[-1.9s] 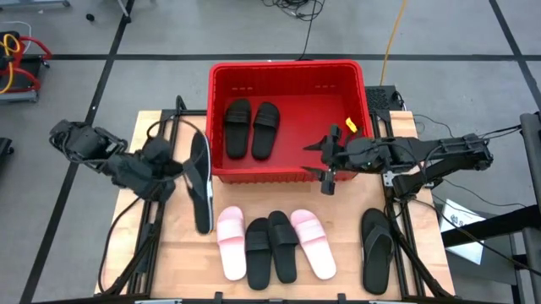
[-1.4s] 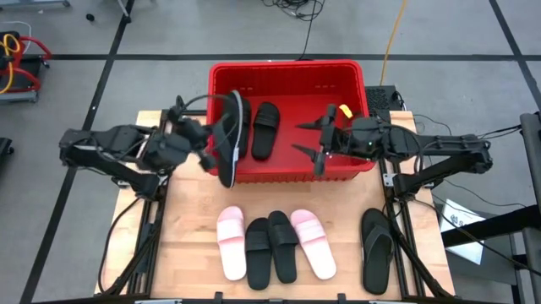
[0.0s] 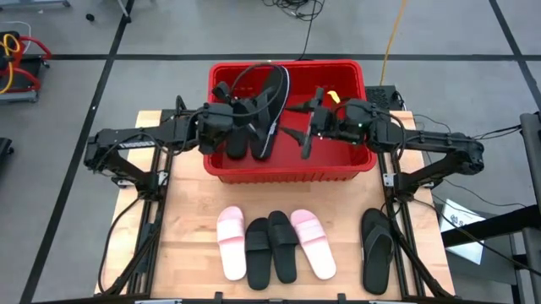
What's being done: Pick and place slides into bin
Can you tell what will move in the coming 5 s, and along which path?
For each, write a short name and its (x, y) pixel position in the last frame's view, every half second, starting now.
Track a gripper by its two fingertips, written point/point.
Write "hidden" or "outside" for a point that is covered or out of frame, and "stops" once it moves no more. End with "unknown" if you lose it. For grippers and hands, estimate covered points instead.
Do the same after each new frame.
black flip-flop: (270, 113) (267, 112) (266, 113) (272, 110) (283, 106) (293, 101) (296, 115) (298, 121) (297, 123) stops
robot's left gripper: (259, 96)/(259, 96) (263, 101)/(264, 101) (265, 105)/(265, 105) (265, 104)/(266, 105) (259, 98)/(264, 105) (254, 94)/(262, 102) (250, 91)/(258, 99) stops
robot's right gripper: (279, 125)/(284, 108) (269, 124)/(273, 109) (269, 123)/(272, 110) (271, 116)/(271, 115) (274, 107)/(274, 107) (283, 102)/(283, 102) (291, 110)/(291, 110) (291, 117)/(291, 117) stops

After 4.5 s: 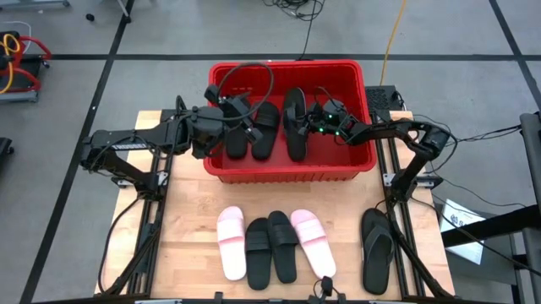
black flip-flop: (295, 124) (296, 127) (297, 130) (298, 130) (299, 130) (300, 130) (301, 131) (302, 133) stops
robot's right gripper: (290, 120)/(290, 120) (290, 120)/(290, 120) (289, 121)/(291, 119) (292, 123)/(296, 118) (294, 122)/(297, 119) (292, 121)/(292, 121) (291, 123)/(291, 122) (291, 131)/(294, 125) (300, 131)/(305, 124) (295, 132)/(298, 125) (299, 128)/(304, 122)

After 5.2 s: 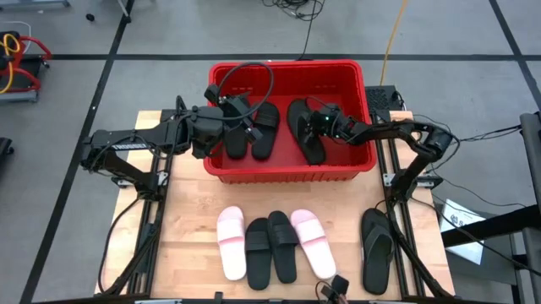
robot's right gripper: (300, 125)/(304, 119) (308, 122)/(313, 115) (309, 123)/(315, 117) (308, 133)/(313, 127) (306, 123)/(312, 119) (301, 121)/(305, 115) (301, 126)/(303, 118) (301, 126)/(303, 118) (300, 126)/(301, 118) (298, 121)/(299, 115) (302, 114)/(302, 114)

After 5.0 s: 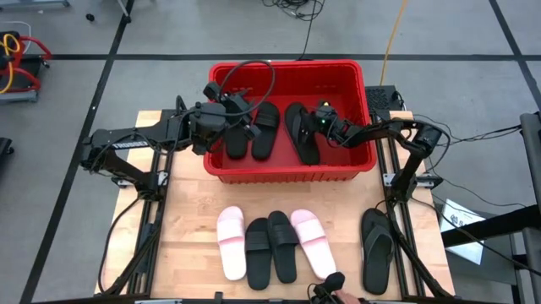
robot's right gripper: (302, 114)/(302, 114) (304, 110)/(304, 110) (302, 112)/(303, 111) (301, 113)/(304, 110) (300, 119)/(305, 112) (301, 115)/(306, 107) (312, 122)/(317, 112) (329, 160)/(331, 148) (345, 205)/(342, 196) (367, 227)/(367, 221) (377, 225)/(383, 221)

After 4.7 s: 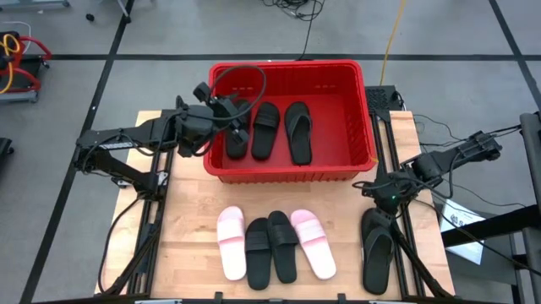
black flip-flop: (377, 251) (377, 251) (377, 251) (377, 251) (377, 251) (377, 251) (377, 254) (374, 250) (370, 243) (364, 222) (353, 181)
robot's right gripper: (370, 230)/(372, 225) (378, 225)/(385, 220) (378, 235)/(386, 230) (376, 237)/(384, 233) (373, 232)/(380, 230) (373, 234)/(381, 231) (376, 235)/(380, 235) (371, 233)/(371, 233) (368, 226)/(368, 226) (364, 218)/(364, 218) (358, 191)/(358, 191)

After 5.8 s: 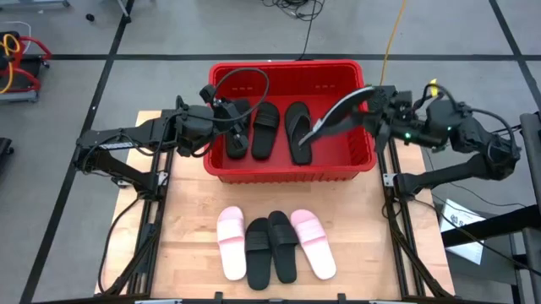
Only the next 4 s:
black flip-flop: (336, 116) (331, 105) (324, 116) (333, 122) (335, 123) (333, 118) (330, 115) (330, 120) (331, 124)
robot's right gripper: (352, 113)/(352, 113) (338, 94)/(338, 94) (333, 105)/(333, 104) (333, 114)/(333, 114) (332, 112)/(332, 111) (330, 104)/(330, 104) (329, 100)/(329, 100) (329, 108)/(330, 107) (332, 116)/(332, 115)

